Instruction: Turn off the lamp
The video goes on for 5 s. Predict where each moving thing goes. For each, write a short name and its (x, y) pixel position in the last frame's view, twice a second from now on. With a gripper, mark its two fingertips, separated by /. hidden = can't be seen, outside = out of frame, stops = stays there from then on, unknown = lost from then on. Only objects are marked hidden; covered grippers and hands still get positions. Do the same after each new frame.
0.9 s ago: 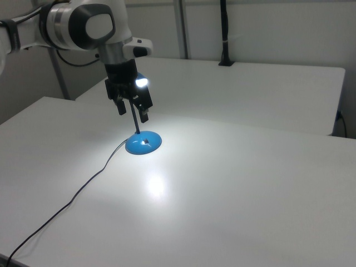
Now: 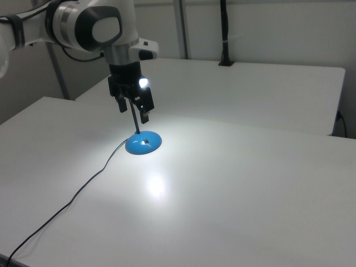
gripper: (145, 122)/(126, 112) (142, 122)/(130, 117) (142, 124)/(142, 124) (151, 130)/(151, 130) (148, 137)/(147, 137) (149, 139)/(149, 139) (148, 143)/(148, 143) (149, 142)/(149, 142) (151, 144)/(151, 144) (149, 133)/(149, 133) (137, 125)/(127, 122)

